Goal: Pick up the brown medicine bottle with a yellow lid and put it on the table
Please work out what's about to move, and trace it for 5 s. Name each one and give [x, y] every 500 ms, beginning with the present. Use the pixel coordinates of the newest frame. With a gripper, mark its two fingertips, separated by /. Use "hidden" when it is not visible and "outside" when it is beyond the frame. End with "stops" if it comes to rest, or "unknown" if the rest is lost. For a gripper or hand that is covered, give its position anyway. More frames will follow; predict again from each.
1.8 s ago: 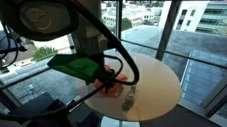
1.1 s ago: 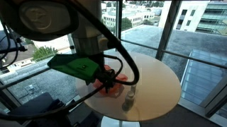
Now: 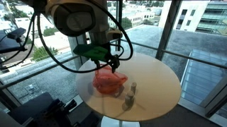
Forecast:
gripper: [113, 73]/[99, 68] [115, 74]/[102, 70] [116, 71]/[103, 68] [116, 76]/[104, 73] [117, 77]/[105, 74] [118, 75]/[106, 72] [120, 75]/[108, 72] [119, 77]/[107, 75] [120, 79]/[109, 77] stops

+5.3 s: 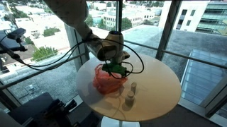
gripper: [122, 79]/[111, 76] [122, 81]/[111, 78] [122, 82]/[111, 80] [122, 82]/[112, 80] [122, 82]/[111, 80] [124, 82]/[113, 79] [122, 82]/[112, 78] [119, 83]/[110, 78] [119, 84]/[112, 78] stops

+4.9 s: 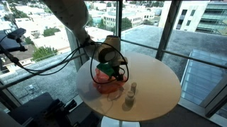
brown medicine bottle with yellow lid: [114, 80] [114, 80] [115, 81] [115, 81] [114, 80] [113, 80] [111, 80] [110, 80] [109, 81] [109, 81] [111, 82]
gripper: [119, 85]/[111, 79] [118, 85]/[112, 78] [120, 85]/[114, 79] [120, 86]/[116, 78] [119, 85]/[115, 78] [118, 85]/[114, 78] [115, 86]/[113, 79] [113, 86]/[111, 79] [112, 86]/[109, 79] [113, 88]/[111, 81] [113, 89]/[112, 85]

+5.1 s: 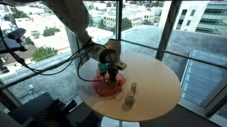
brown medicine bottle with yellow lid: [111, 82] [113, 80] [115, 78] [118, 74] [125, 71] [133, 71] [134, 75] [130, 77] [127, 80] [132, 77] [139, 77]
gripper: [113, 89]/[112, 85] [114, 86]/[112, 82] [114, 82]/[112, 78] [116, 79]/[114, 75] [124, 75]/[121, 70] [132, 76]/[130, 71] [133, 80]/[130, 75] [129, 82]/[126, 77] [126, 84]/[124, 80] [130, 82]/[128, 78] [138, 81]/[135, 76]

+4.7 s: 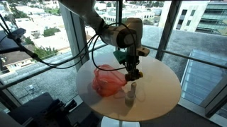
brown medicine bottle with yellow lid: [134, 76] [142, 77] [148, 86] [153, 96] [147, 102] [142, 104] [137, 100] [135, 99] [133, 100] [133, 103] [132, 103]
wide white pill bottle: [130, 99] [130, 99] [130, 99] [130, 99] [130, 99] [129, 99] [126, 94] [123, 92] [121, 91] stops
gripper: [132, 81]/[130, 77] [141, 82]/[138, 77] [149, 89]/[146, 84] [151, 102]/[148, 95] [145, 109]/[142, 102] [140, 109]/[138, 102] [135, 106]/[133, 99] [132, 102]/[130, 96] [132, 105]/[129, 99] [131, 107]/[128, 101] [132, 109]/[128, 99]

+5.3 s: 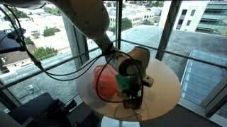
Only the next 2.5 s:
gripper: [133, 108]/[128, 98] [136, 106]/[130, 95] [136, 99]/[128, 89] [131, 89]/[122, 80] [123, 79]/[113, 72] [113, 71]/[104, 65]

